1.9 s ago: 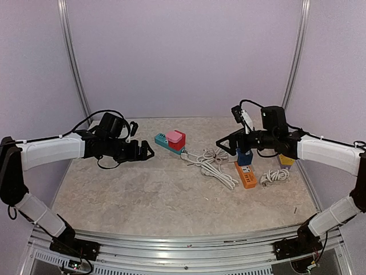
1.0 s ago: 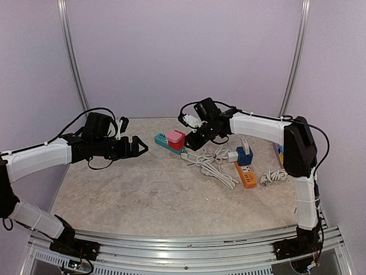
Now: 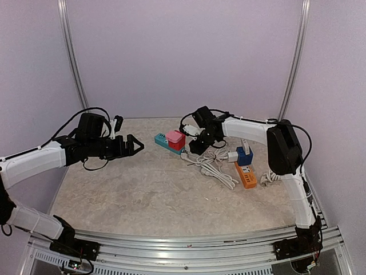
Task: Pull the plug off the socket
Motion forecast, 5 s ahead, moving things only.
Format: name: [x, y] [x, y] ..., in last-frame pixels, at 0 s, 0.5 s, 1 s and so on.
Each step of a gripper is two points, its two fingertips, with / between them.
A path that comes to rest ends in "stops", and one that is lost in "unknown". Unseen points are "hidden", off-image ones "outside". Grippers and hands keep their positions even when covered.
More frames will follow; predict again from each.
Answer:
pink plug adapter: [174, 136] [173, 137] [173, 137] [173, 137] [173, 137] [166, 139] [155, 145] [151, 156] [146, 177] [143, 187] [141, 197]
red cube socket: [177, 141] [177, 142] [177, 142] [177, 142] [177, 142] [169, 145] [160, 151] [157, 163] [154, 180] [152, 185] [149, 190]
teal power strip: [169, 144] [169, 144] [169, 144] [169, 144] [169, 144] [165, 146] [160, 152] [155, 162] [150, 177] [149, 179] [147, 181]
white bundled cord of teal strip: [204, 156] [204, 156] [204, 156] [204, 156] [204, 156] [197, 159] [185, 167] [181, 179] [181, 195] [183, 195] [185, 195]
robot's left gripper: [126, 151]/[143, 146] [126, 150]/[142, 146] [125, 151]/[142, 147] [125, 151]/[141, 147] [125, 151]/[141, 146] [122, 150]/[137, 144] [117, 151]/[132, 144] [115, 152]/[129, 143] [114, 153]/[128, 144] [123, 166]/[138, 158] [121, 181]/[136, 173]
robot's right gripper: [192, 152]/[195, 149] [191, 157]/[194, 154] [192, 155]/[192, 154] [191, 156]/[193, 154] [191, 155]/[191, 155] [182, 160]/[183, 159] [170, 169]/[171, 168] [169, 180]/[169, 179] [170, 197]/[171, 196] [171, 196]/[172, 195] [168, 198]/[175, 189]

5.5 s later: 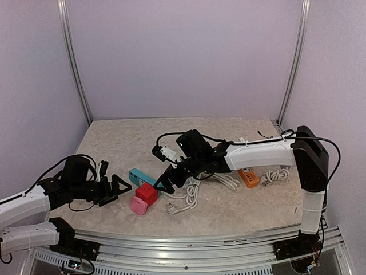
pink plug adapter: [139, 206] [139, 206] [139, 206] [140, 204] [143, 198] [146, 191] [150, 178] [158, 160] [159, 161] [159, 158] [160, 158]
red cube socket: [146, 195] [146, 195] [146, 195] [146, 194] [149, 188] [153, 183] [158, 173] [162, 165] stops
teal power strip: [145, 182] [145, 182] [145, 182] [145, 182] [146, 178] [147, 174] [155, 166] [158, 166] stops
white bundled cord of teal strip: [186, 195] [186, 195] [186, 195] [187, 194] [188, 192] [189, 189] [191, 185] stops
robot's left gripper: [117, 196]/[131, 187] [115, 195]/[127, 184] [114, 195]/[126, 184] [113, 196]/[126, 184] [113, 196]/[125, 184] [115, 197]/[127, 186] [120, 185]/[133, 174] [133, 176]/[145, 165] [144, 168]/[155, 158] [156, 162]/[164, 154] [154, 159]/[165, 150]
robot's right gripper: [154, 188]/[166, 173] [145, 192]/[156, 176] [142, 194]/[152, 179] [143, 197]/[153, 182] [147, 191]/[156, 180] [155, 179]/[162, 174] [161, 167]/[168, 165] [169, 159]/[176, 158] [169, 160]/[176, 158] [169, 160]/[175, 158] [167, 162]/[176, 159]

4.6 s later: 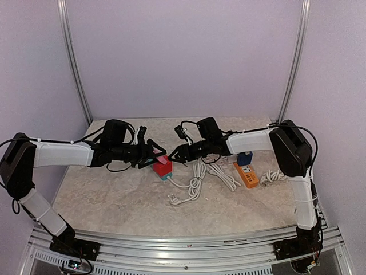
white bundled cord of teal strip: [191, 183] [191, 184] [191, 184] [190, 185] [187, 191] [178, 202] stops
robot's left gripper: [157, 159]/[165, 152] [153, 161]/[164, 152] [147, 157]/[159, 147] [145, 159]/[156, 148] [142, 162]/[154, 151] [142, 160]/[153, 149] [141, 157]/[153, 150] [150, 161]/[164, 154] [151, 164]/[162, 160] [155, 165]/[158, 164] [155, 166]/[159, 165]
robot's right gripper: [169, 160]/[175, 158] [167, 161]/[176, 159] [174, 155]/[185, 151] [183, 180]/[191, 174] [173, 193]/[182, 186] [156, 204]/[165, 198] [168, 182]/[177, 177] [170, 156]/[180, 154] [168, 159]/[178, 156] [168, 159]/[178, 157] [171, 164]/[181, 162]

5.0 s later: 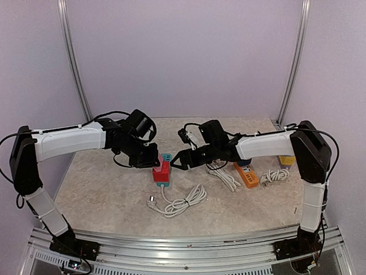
pink plug adapter: [158, 162] [158, 162] [158, 162] [157, 162] [158, 152] [151, 142] [144, 138] [149, 146] [161, 158] stops
robot's left gripper: [155, 166]/[159, 165] [156, 166]/[160, 165] [156, 165]/[160, 164] [155, 164]/[158, 163] [156, 157]/[158, 155] [152, 150]/[155, 148] [140, 140]/[142, 139] [147, 152]/[148, 153] [158, 161]/[158, 163] [159, 160]/[159, 162] [156, 158]/[157, 162]
robot's right gripper: [171, 164]/[181, 162] [166, 163]/[176, 161] [165, 164]/[175, 162] [164, 164]/[174, 161] [163, 164]/[173, 162] [163, 163]/[174, 160] [165, 146]/[176, 142] [174, 138]/[175, 133] [167, 150]/[164, 144] [165, 154]/[163, 151] [164, 154]/[164, 152]

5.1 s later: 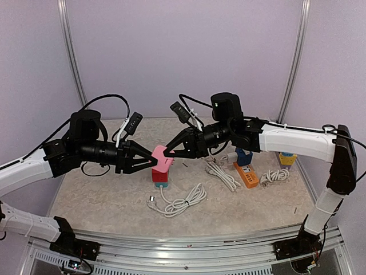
pink plug adapter: [162, 159] [161, 159] [155, 147] [156, 144] [158, 146] [160, 145] [160, 144] [160, 144] [159, 144] [159, 146] [157, 143]
robot's left gripper: [155, 157]/[157, 162] [154, 157]/[155, 159] [147, 146]/[148, 148] [148, 144]/[149, 145] [151, 146]/[152, 147] [153, 145]/[154, 146] [153, 144]/[153, 145] [153, 144]/[154, 144] [152, 143]/[153, 144] [151, 146]/[152, 147] [150, 143]/[151, 144]
robot's right gripper: [164, 154]/[164, 153] [166, 154]/[164, 150] [176, 145]/[178, 143] [170, 149]/[171, 148] [166, 146]/[167, 145] [165, 142]/[164, 143] [164, 140]/[163, 141] [161, 139]/[160, 142] [160, 141]/[159, 143] [159, 145]/[158, 147] [166, 141]/[165, 143]

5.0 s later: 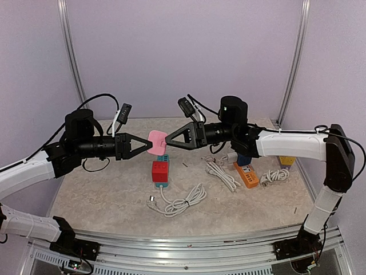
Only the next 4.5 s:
pink plug adapter: [157, 143] [159, 142] [161, 142] [165, 143] [154, 137] [123, 123] [123, 131] [138, 134] [145, 141] [144, 141]
robot's left gripper: [150, 143]/[151, 144] [151, 143]/[152, 143] [154, 143]/[155, 143] [157, 144]/[158, 144] [154, 143]/[155, 143] [116, 125]/[118, 124] [120, 134]/[121, 132] [136, 135]/[137, 133] [141, 141]/[144, 138] [134, 142]/[144, 134]
robot's right gripper: [166, 141]/[165, 143] [166, 141]/[166, 143] [164, 141]/[163, 144] [161, 140]/[160, 144] [167, 138]/[169, 142] [186, 134]/[191, 133] [192, 150]/[198, 149] [194, 154]/[200, 152] stops

